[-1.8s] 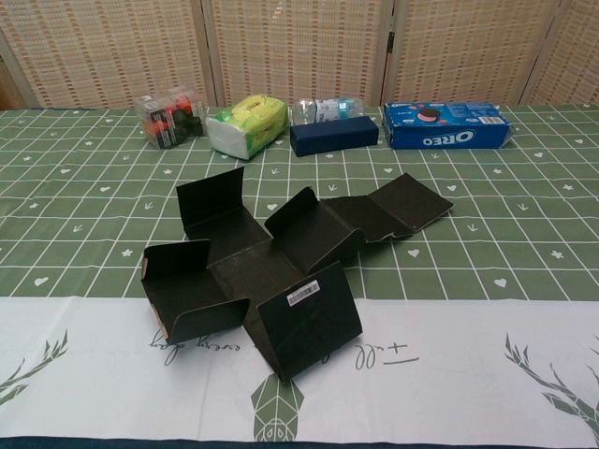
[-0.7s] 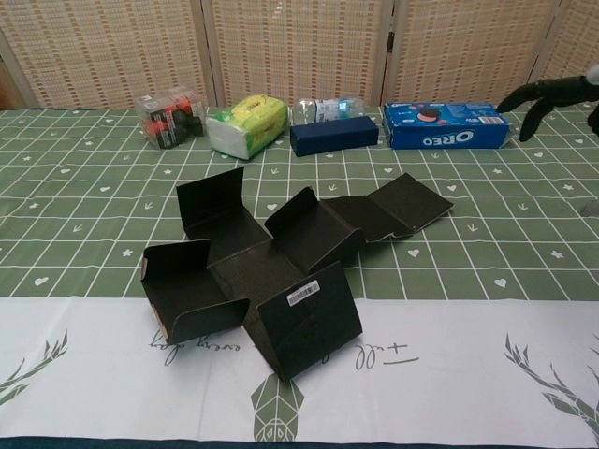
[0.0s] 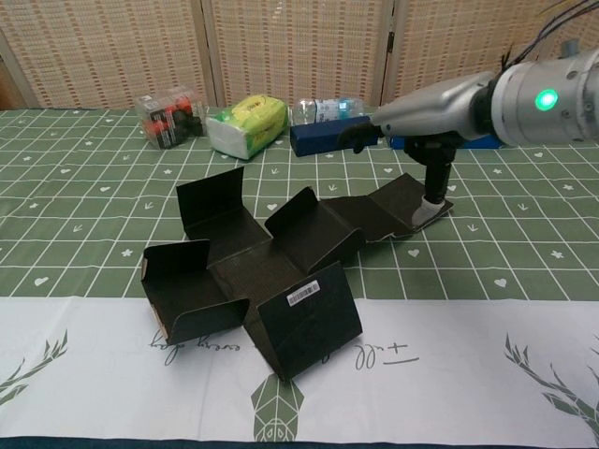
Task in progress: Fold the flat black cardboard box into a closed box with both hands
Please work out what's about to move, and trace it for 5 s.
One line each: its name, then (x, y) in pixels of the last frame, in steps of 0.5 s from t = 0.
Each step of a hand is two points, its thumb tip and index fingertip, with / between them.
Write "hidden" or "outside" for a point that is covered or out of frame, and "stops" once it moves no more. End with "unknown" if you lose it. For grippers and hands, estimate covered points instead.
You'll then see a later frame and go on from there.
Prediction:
black cardboard box: (276, 262) (276, 262) (271, 262) (277, 272) (277, 272) (276, 273) (275, 273) (276, 270) (280, 262) (284, 254) (289, 252)
left robot hand: outside outside outside outside outside outside outside outside outside (57, 256)/(117, 157) (129, 277)/(189, 182)
right robot hand: (415, 222)/(339, 140) (380, 232)/(314, 162) (368, 250)/(305, 185) (392, 266)/(323, 200) (409, 273)/(341, 203) (409, 275)/(343, 206) (409, 276)/(343, 209) (405, 269)/(343, 206) (402, 260)/(346, 196) (402, 254)/(349, 187) (404, 253)/(351, 185)

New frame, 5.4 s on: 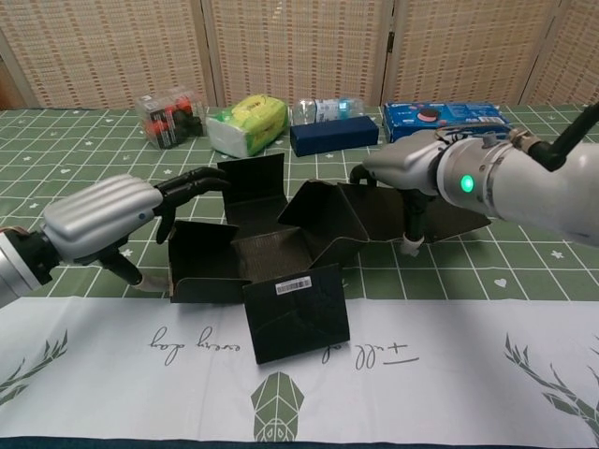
black cardboard box: (297, 250) (293, 253) (290, 257) (286, 263) (285, 266) (287, 268) (290, 269) (292, 271) (292, 257) (281, 242) (262, 233)
left robot hand: (171, 284)/(228, 184) (187, 267)/(233, 158) (208, 262)/(243, 154) (217, 271)/(255, 166) (222, 282)/(260, 187) (231, 284)/(262, 196) (240, 288)/(265, 204) (244, 288)/(266, 210) (242, 289)/(262, 211) (232, 280)/(250, 203) (218, 263)/(236, 189)
right robot hand: (405, 252)/(353, 182) (397, 236)/(337, 173) (389, 227)/(316, 169) (380, 218)/(298, 167) (376, 219)/(290, 169) (373, 218)/(284, 169) (367, 220)/(279, 172) (367, 222)/(280, 174) (351, 209)/(264, 148) (339, 196)/(250, 110) (337, 189)/(246, 76)

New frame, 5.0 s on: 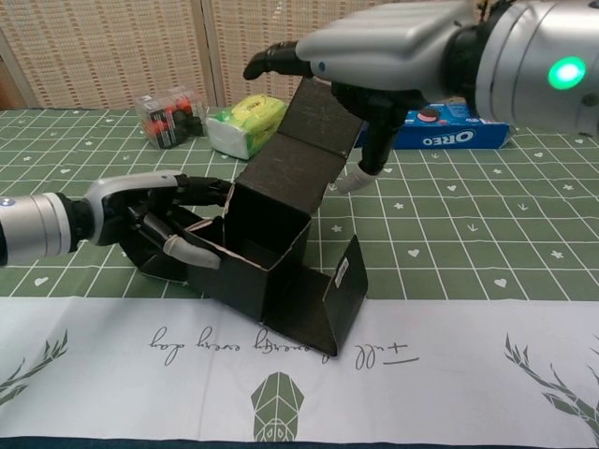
black cardboard box: (262, 233) (198, 183) (177, 153) (182, 150) (185, 163) (194, 192) (201, 227) (209, 250) (209, 256) stops
left robot hand: (218, 263)/(236, 189) (158, 203)/(171, 149) (130, 164)/(144, 125) (134, 158)/(148, 118) (145, 180)/(159, 129) (163, 230)/(176, 158) (171, 275)/(188, 188) (175, 305)/(196, 205) (170, 315)/(200, 209) stops
right robot hand: (337, 189)/(246, 76) (411, 179)/(340, 35) (380, 202)/(313, 61) (312, 204)/(243, 60) (273, 200)/(197, 57) (249, 217)/(168, 97) (254, 256)/(169, 162) (256, 282)/(173, 203) (254, 292)/(179, 240) (251, 297)/(188, 265) (251, 293)/(194, 261)

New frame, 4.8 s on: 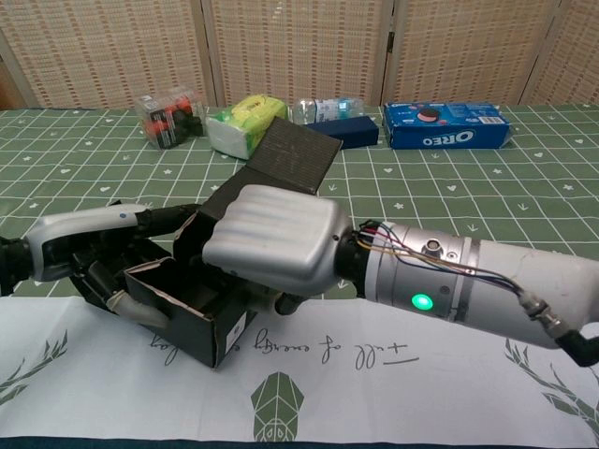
black cardboard box: (205, 262) (215, 251) (229, 237) (230, 234) (228, 232) (220, 227) (210, 218) (206, 213) (208, 185) (228, 128) (229, 119)
left robot hand: (167, 322)/(203, 209) (176, 308)/(203, 203) (189, 279)/(214, 192) (178, 279)/(197, 188) (147, 277)/(170, 178) (121, 263)/(145, 165) (109, 261)/(136, 164) (100, 257)/(127, 159) (89, 238)/(109, 141) (84, 205)/(88, 107) (105, 167)/(94, 76)
right robot hand: (248, 299)/(195, 272) (256, 284)/(192, 245) (322, 242)/(239, 155) (359, 288)/(315, 179) (317, 322)/(312, 213) (254, 304)/(278, 209) (241, 284)/(267, 195) (232, 276)/(264, 194) (233, 245)/(272, 172) (256, 191)/(303, 121) (255, 184)/(307, 113)

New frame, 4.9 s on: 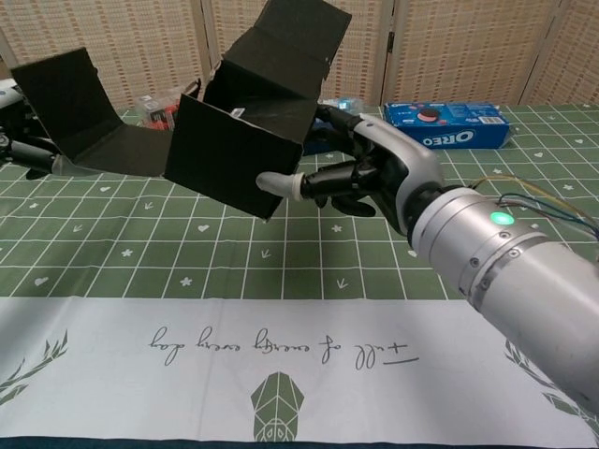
black cardboard box: (228, 116) (230, 130) (225, 157) (230, 161) (230, 174) (235, 199) (235, 227) (238, 237) stops
left robot hand: (99, 170)/(84, 80) (126, 156)/(131, 64) (145, 163)/(168, 56) (163, 173)/(201, 127) (165, 193)/(207, 151) (172, 232)/(210, 192) (170, 294)/(214, 239) (172, 322)/(222, 258) (177, 327)/(216, 253) (177, 324)/(208, 246) (173, 318)/(209, 239)
right robot hand: (257, 181)/(309, 109) (246, 200)/(298, 127) (241, 224)/(285, 146) (241, 232)/(284, 152) (243, 248)/(278, 162) (252, 272)/(279, 187) (259, 294)/(279, 205) (268, 308)/(282, 213) stops

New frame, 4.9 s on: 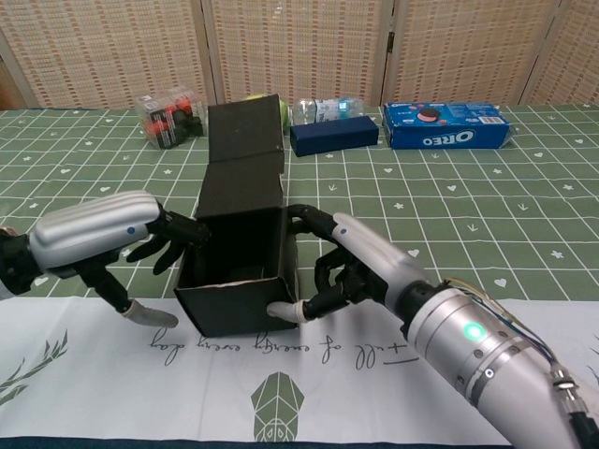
black cardboard box: (239, 234) (241, 229) (252, 234) (258, 238) (258, 238) (258, 238) (258, 238) (260, 236) (254, 204) (261, 187) (252, 172)
left robot hand: (177, 322)/(206, 245) (158, 305)/(219, 215) (139, 289)/(198, 181) (126, 278)/(178, 163) (127, 277)/(166, 184) (170, 297)/(200, 204) (206, 310)/(223, 216) (221, 304)/(225, 216) (206, 274)/(214, 184) (202, 263)/(216, 159) (195, 256)/(210, 158)
right robot hand: (268, 309)/(285, 210) (271, 306)/(286, 208) (298, 310)/(304, 201) (340, 280)/(335, 162) (402, 157)/(395, 36) (417, 152)/(411, 30) (436, 150)/(431, 27) (448, 162)/(444, 52) (424, 151)/(422, 98) (349, 108)/(359, 110) (302, 96)/(305, 69)

